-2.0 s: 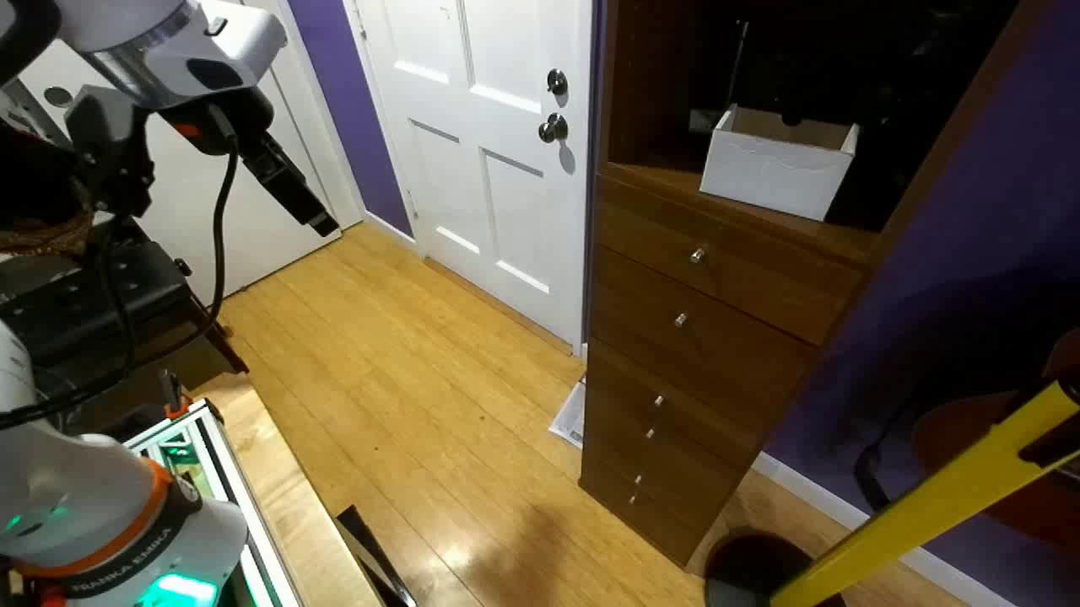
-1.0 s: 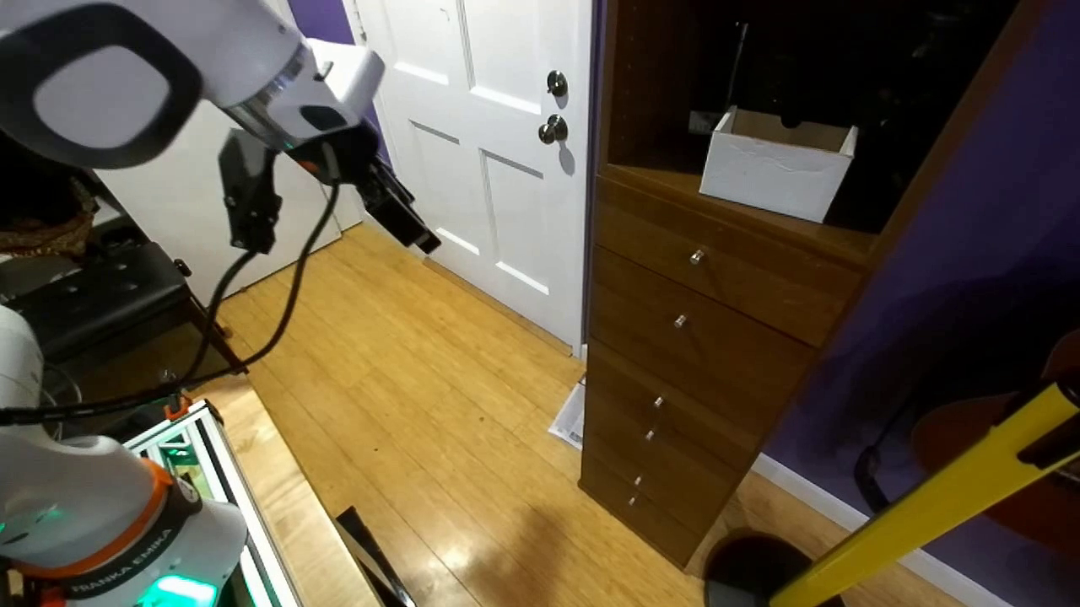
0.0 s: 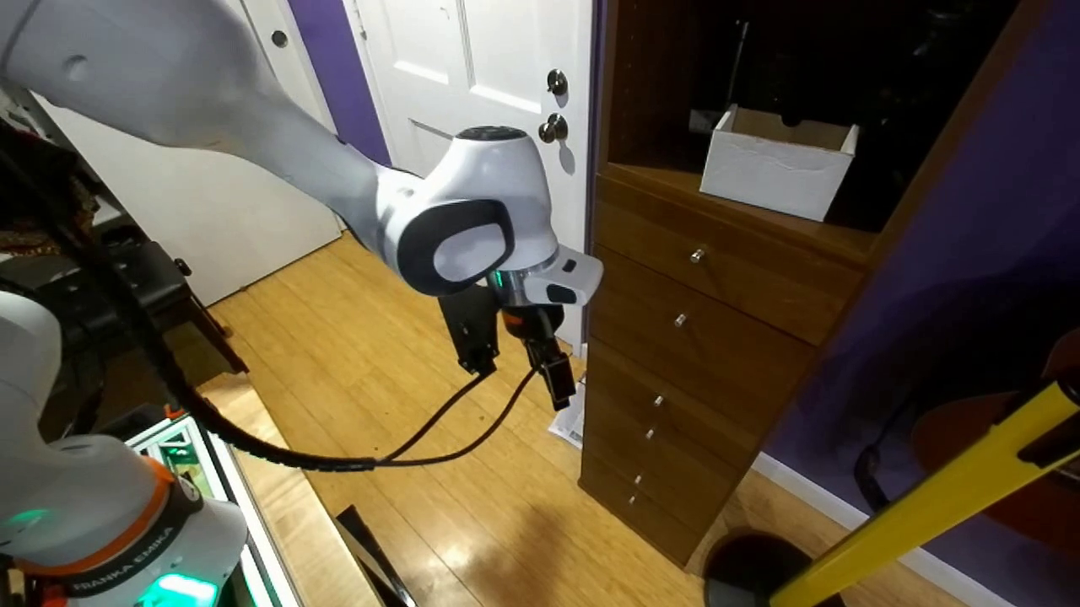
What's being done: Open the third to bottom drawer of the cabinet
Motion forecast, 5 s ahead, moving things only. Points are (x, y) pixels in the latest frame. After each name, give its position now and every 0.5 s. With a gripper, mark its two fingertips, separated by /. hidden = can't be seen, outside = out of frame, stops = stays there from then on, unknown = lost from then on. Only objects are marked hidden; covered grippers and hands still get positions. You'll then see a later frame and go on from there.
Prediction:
gripper: (562, 406)/(538, 367) (605, 429)/(577, 393) (610, 422)/(581, 387) (625, 452)/(591, 419) (626, 487)/(586, 459) (634, 469)/(592, 448) (642, 461)/(599, 442) (642, 453)/(601, 432) (648, 446)/(609, 423) (659, 445)/(622, 422) (656, 448)/(633, 433)

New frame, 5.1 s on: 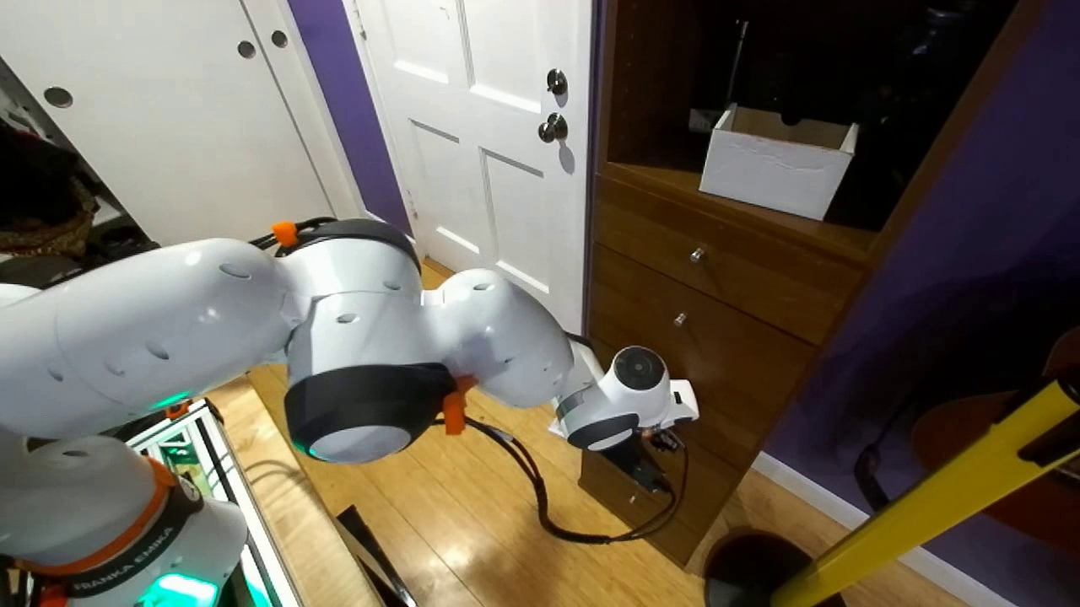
brown wooden drawer with metal knob: (656, 437) (656, 437) (656, 437) (656, 437) (656, 437) (656, 437) (656, 437) (655, 442) (651, 452) (645, 463) (638, 475)
gripper: (655, 448)/(634, 434) (647, 444)/(640, 440) (643, 442)/(643, 441) (651, 447)/(637, 437) (660, 448)/(628, 426) (653, 441)/(638, 431) (650, 440)/(645, 436) (646, 449)/(640, 445) (636, 465)/(631, 461) (623, 483)/(618, 479) (609, 502)/(604, 497)

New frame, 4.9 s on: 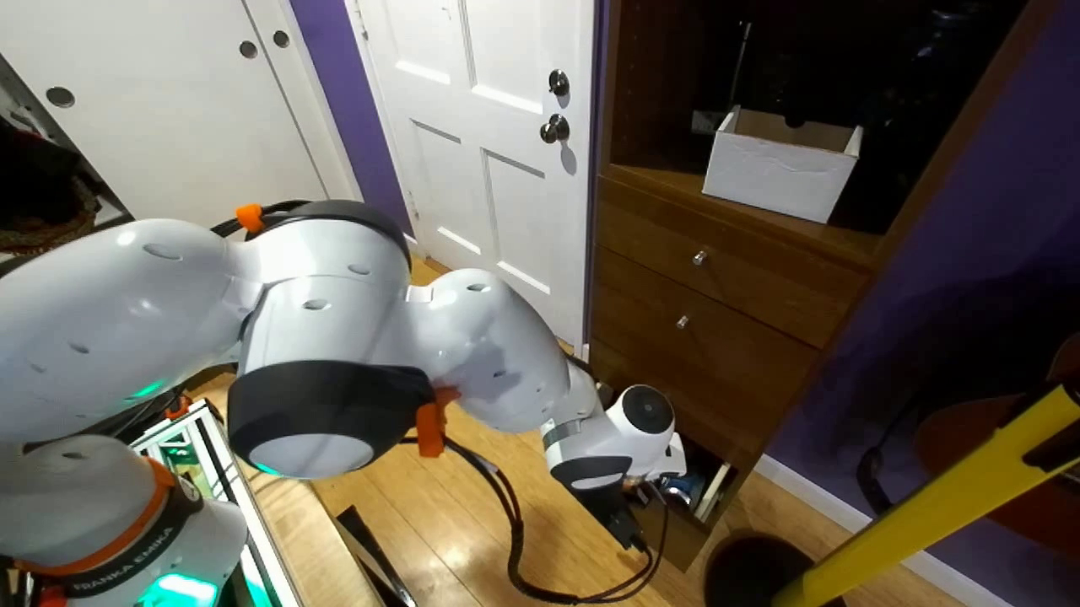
gripper: (613, 497)/(608, 491) (601, 514)/(595, 509) outside/(548, 589) outside (573, 605)/(541, 560) (584, 565)/(553, 518) (601, 508)/(565, 468) (612, 465)/(591, 449) (611, 465)/(611, 465) (613, 481)/(613, 480) (610, 494)/(610, 494)

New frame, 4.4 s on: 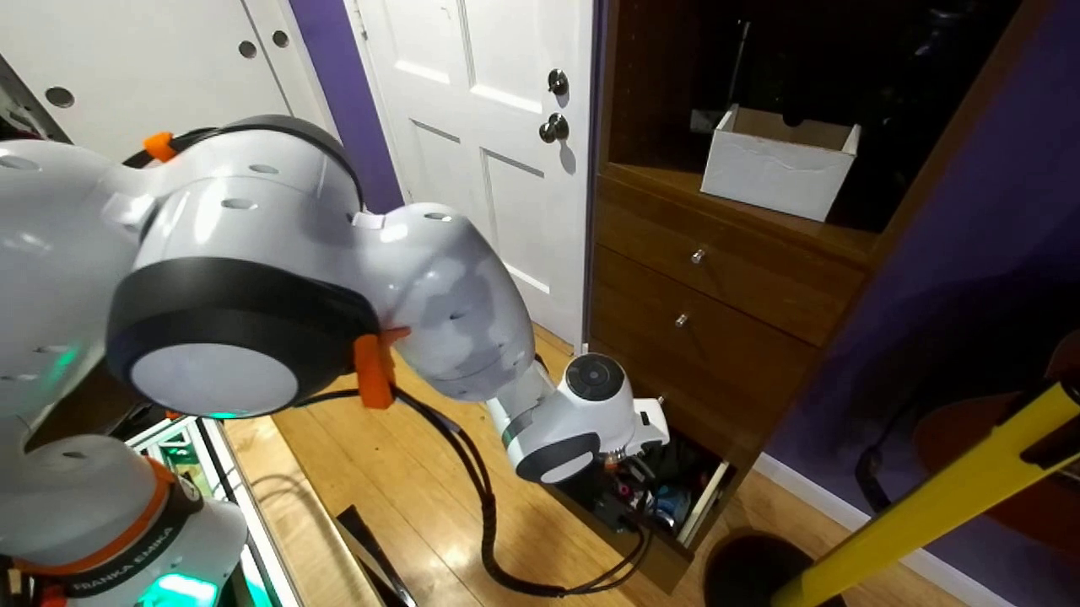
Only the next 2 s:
gripper: (614, 477)/(614, 477) (612, 491)/(611, 490) (604, 511)/(603, 511) (601, 500)/(600, 500) (604, 474)/(595, 468)

